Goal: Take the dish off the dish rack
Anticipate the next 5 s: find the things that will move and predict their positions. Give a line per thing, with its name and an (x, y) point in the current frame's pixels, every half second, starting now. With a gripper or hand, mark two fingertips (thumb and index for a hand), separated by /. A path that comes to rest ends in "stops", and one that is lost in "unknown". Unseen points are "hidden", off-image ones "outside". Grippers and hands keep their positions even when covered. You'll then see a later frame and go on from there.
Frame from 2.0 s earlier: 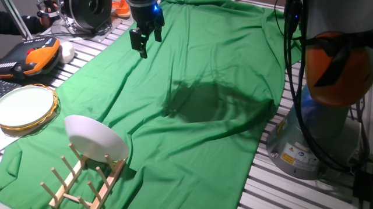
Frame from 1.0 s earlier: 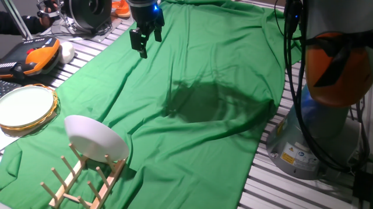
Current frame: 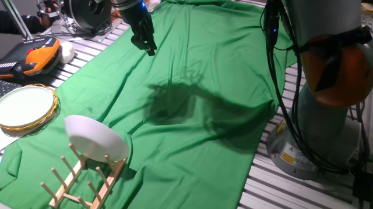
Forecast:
human hand: (48, 10)/(55, 7) (48, 10)/(55, 7) (47, 9)/(55, 6) (47, 9)/(54, 6) (45, 8)/(53, 6) (40, 5)/(49, 3) (31, 3)/(40, 2) (31, 3)/(40, 2) (32, 3)/(41, 2) (37, 2)/(45, 1) (34, 1)/(40, 1)

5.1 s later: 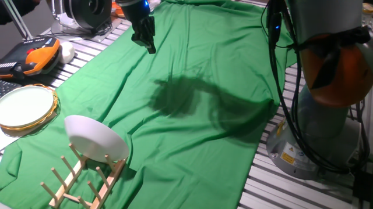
human hand: (33, 1)/(39, 1) (26, 1)/(33, 1) (22, 2)/(30, 1) (20, 2)/(28, 1) (19, 3)/(26, 2) (18, 4)/(26, 2) (19, 4)/(26, 2) (20, 3)/(28, 1) (21, 2)/(29, 1) (24, 1)/(32, 1) (25, 1)/(33, 1)
gripper: (152, 52)/(152, 52) (138, 55)/(140, 53) (129, 68)/(137, 59) (121, 81)/(132, 71) (117, 86)/(126, 74) (117, 87)/(123, 75) (115, 91)/(122, 74) (116, 97)/(125, 81) (114, 98)/(126, 81) (113, 97)/(127, 81) (116, 96)/(126, 85)

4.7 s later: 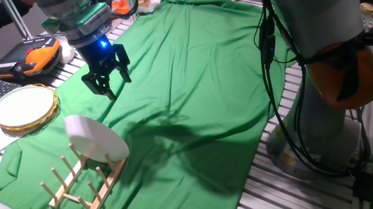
human hand: (25, 1)/(33, 1) (25, 1)/(33, 1) outside outside outside outside outside outside (17, 5)/(23, 2) stops
gripper: (113, 97)/(127, 81) (116, 96)/(126, 85) (97, 103)/(115, 86) (89, 112)/(109, 95) (88, 124)/(109, 108) (91, 130)/(106, 118) (92, 136)/(108, 121) (95, 140)/(108, 128) (99, 140)/(105, 134) (99, 139)/(105, 135) (99, 137)/(104, 133)

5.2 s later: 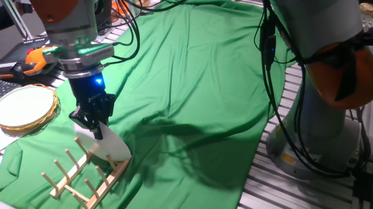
white dish: (101, 138) (103, 137) (105, 136) (105, 135) (107, 134) (109, 132) (111, 128) (112, 123) (115, 119) (118, 114) (120, 109)
wooden dish rack: (89, 176) (91, 173) (93, 170) (93, 170) (95, 168) (98, 165) (101, 163) (103, 163) (106, 161) (108, 161) (110, 160)
gripper: (99, 136)/(104, 133) (99, 133)/(103, 131) (99, 132)/(102, 130) (99, 130)/(101, 129) (99, 128)/(101, 127) (99, 124)/(101, 124) (99, 120)/(101, 120) (101, 115)/(103, 115) (103, 107)/(105, 107) (106, 103)/(108, 103) (108, 95)/(110, 95)

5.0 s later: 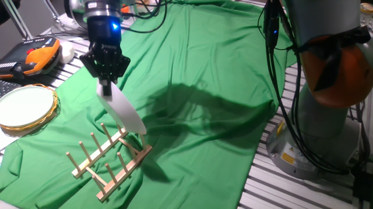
white dish: (120, 109) (123, 95) (127, 82) (131, 71) (133, 65) (132, 63) (130, 66) (130, 71) (129, 76) (129, 80) (129, 83)
gripper: (109, 93)/(110, 93) (113, 82)/(114, 82) (121, 72)/(122, 71) (127, 66)/(127, 65) (132, 65)/(133, 65) (134, 68)/(134, 67) (132, 73)/(133, 72) (132, 79)/(132, 78) (131, 83)/(132, 82) (132, 87)/(132, 86) (131, 93)/(132, 92)

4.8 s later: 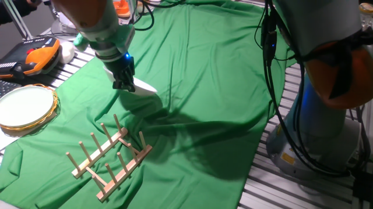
white dish: (129, 81) (129, 86) (129, 86) (131, 85) (132, 84) (132, 84) (132, 85) (133, 87) (133, 89) stops
gripper: (132, 90)/(132, 89) (131, 95)/(132, 94) (131, 95)/(132, 94) (132, 95)/(132, 93) (132, 94)/(132, 93) (132, 94)/(132, 93) (132, 94)/(132, 93) (131, 94)/(132, 93) (132, 99)/(132, 98) stops

